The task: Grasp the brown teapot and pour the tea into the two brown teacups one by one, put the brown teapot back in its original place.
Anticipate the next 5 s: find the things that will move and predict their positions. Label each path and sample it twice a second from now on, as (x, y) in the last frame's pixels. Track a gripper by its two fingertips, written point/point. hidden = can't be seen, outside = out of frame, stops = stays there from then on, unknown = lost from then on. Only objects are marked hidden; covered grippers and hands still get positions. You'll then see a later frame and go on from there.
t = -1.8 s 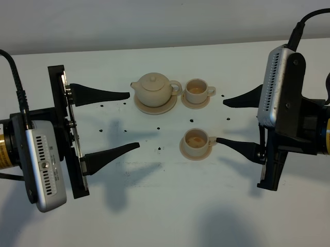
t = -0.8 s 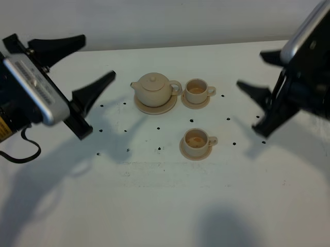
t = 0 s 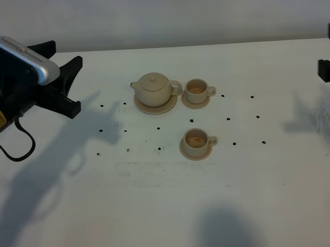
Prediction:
left gripper: (54, 43)/(81, 58) (56, 50)/(81, 62) (58, 55)/(81, 65) (59, 57)/(82, 68) (65, 58)/(87, 69) (81, 59)/(103, 69) (99, 50)/(120, 60) (105, 44)/(126, 54) (122, 49)/(142, 60) (147, 29)/(168, 39) (157, 31)/(178, 41)

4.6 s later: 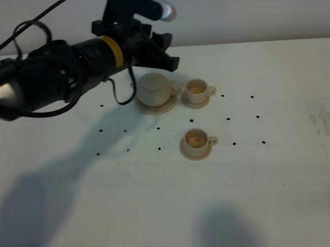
left gripper: (151, 26)/(171, 35) (158, 32)/(179, 41) (158, 32)/(179, 41) (158, 32)/(180, 40) (167, 39)/(189, 45) (170, 46)/(193, 52) (168, 49)/(191, 52) (167, 52)/(189, 53) (165, 56)/(187, 55) (166, 60)/(187, 59) (165, 64)/(186, 63)

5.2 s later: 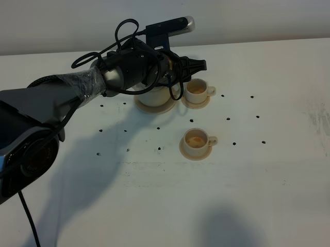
left gripper: (163, 65)/(185, 64) (164, 67)/(186, 66) (165, 69)/(188, 69) (166, 70)/(188, 70) (166, 71)/(188, 71) (167, 71)/(189, 72) (169, 77)/(191, 80) (168, 82)/(190, 86) (166, 86)/(187, 90) (162, 88)/(183, 93) (159, 91)/(179, 96)

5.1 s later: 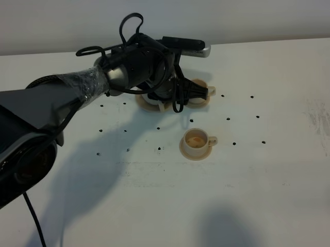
left gripper: (158, 92)/(178, 97) (157, 92)/(177, 97) (155, 94)/(175, 100) (151, 96)/(171, 103) (146, 96)/(166, 104) (142, 97)/(162, 105) (142, 98)/(161, 106) (140, 99)/(159, 107) (137, 99)/(155, 107) stops

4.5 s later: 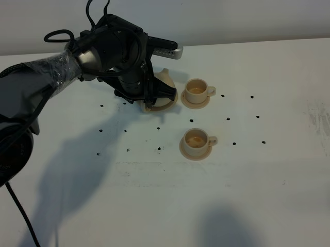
brown teapot: (157, 90) (157, 90) (157, 90) (157, 90) (157, 90) (157, 90) (157, 89) (157, 88) (155, 87) (155, 85) (155, 83)
left gripper: (135, 99)/(152, 107) (136, 99)/(153, 106) (137, 99)/(154, 105) (140, 100)/(157, 105) (140, 102)/(157, 107) (140, 102)/(156, 107) (141, 102)/(155, 106) (145, 103)/(150, 105) (144, 101)/(149, 104) (142, 99)/(146, 101) (140, 96)/(144, 98)

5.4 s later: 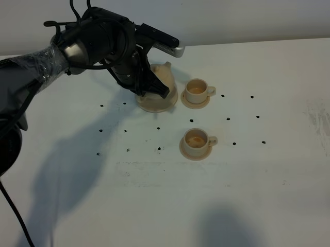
brown teapot: (156, 82) (154, 76) (155, 78) (155, 76) (156, 74) (157, 74) (158, 73) (159, 71) (162, 72) (164, 75) (165, 74)
left gripper: (139, 94)/(143, 96) (134, 89)/(138, 91) (133, 88)/(136, 91) (133, 84)/(136, 87) (133, 80)/(136, 83) (134, 78)/(136, 81) (134, 76)/(136, 79) (136, 73)/(137, 76) (138, 71)/(139, 75) (141, 72)/(141, 76) (142, 71)/(142, 75)

